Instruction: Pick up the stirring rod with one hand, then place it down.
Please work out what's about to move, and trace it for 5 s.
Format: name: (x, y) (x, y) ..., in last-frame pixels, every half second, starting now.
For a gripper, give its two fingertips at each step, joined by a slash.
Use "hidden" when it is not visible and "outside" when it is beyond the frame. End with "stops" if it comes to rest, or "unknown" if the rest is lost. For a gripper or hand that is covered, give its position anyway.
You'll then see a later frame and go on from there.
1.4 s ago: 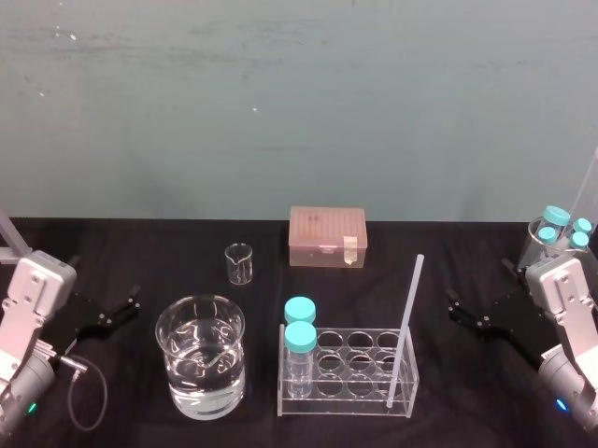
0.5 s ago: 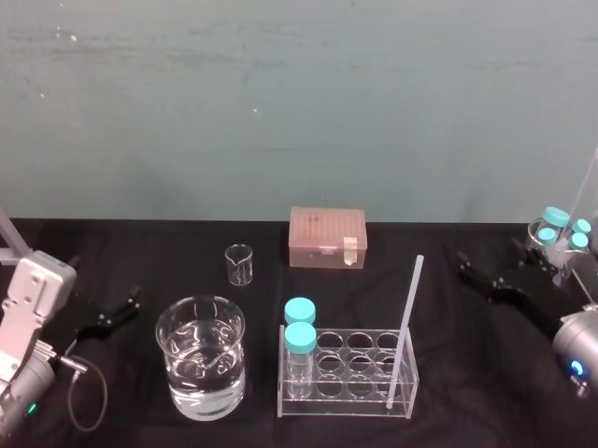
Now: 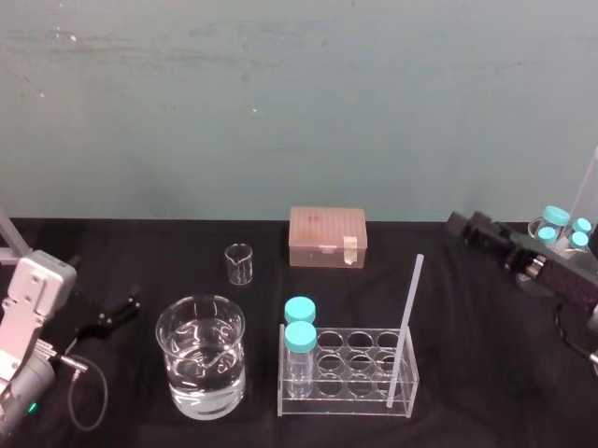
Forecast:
white stirring rod: (406, 330) (406, 330) (406, 330) (406, 330) (406, 330) (406, 330) (406, 330) (405, 332) (404, 332) (409, 302) (415, 254)
robot's right gripper: (449, 217)/(469, 217) (412, 288)/(430, 271) (388, 300)/(410, 284) (387, 294)/(409, 278) (384, 294)/(406, 277) (381, 296)/(403, 278) (382, 293)/(401, 278) (389, 289)/(397, 283) (395, 288)/(398, 286) (401, 260)/(403, 257) (408, 188)/(411, 184)

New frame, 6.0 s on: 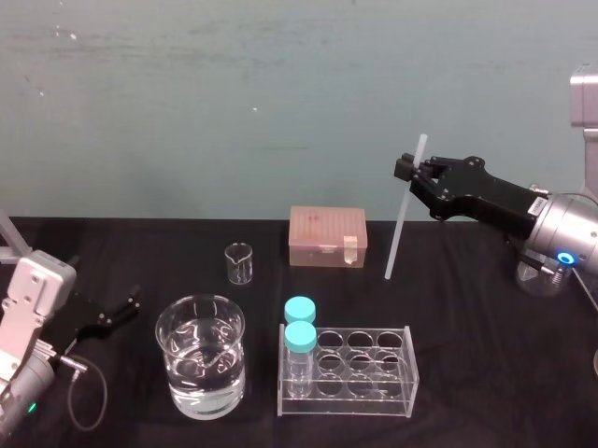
white stirring rod: (406, 207) (406, 207) (406, 207) (406, 207) (406, 207) (406, 207) (406, 207) (417, 197) (435, 223) (433, 262) (421, 286)
robot's right gripper: (396, 163)/(400, 160) (396, 164)/(399, 161) (396, 164)/(399, 161) (396, 164)/(399, 161) (396, 164)/(399, 161) (396, 164)/(399, 161) (396, 164)/(399, 161) (405, 152)/(408, 149) (431, 173)/(433, 169) (420, 228)/(422, 224) (408, 245)/(410, 241)

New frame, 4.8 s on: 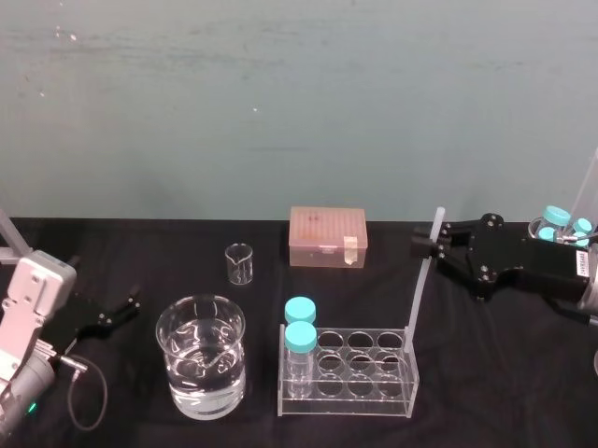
white stirring rod: (423, 280) (417, 295) (411, 310) (405, 326) (404, 328) (403, 330) (402, 331) (396, 329) (391, 327) (393, 327) (397, 327)
robot's right gripper: (410, 241)/(411, 237) (407, 251)/(408, 246) (397, 271)/(398, 267) (389, 291)/(391, 286) (388, 296)/(390, 292) (388, 298)/(390, 294) (385, 301)/(389, 289) (379, 311)/(390, 278) (379, 310)/(394, 265) (395, 155)/(426, 118) (435, 128)/(488, 110)

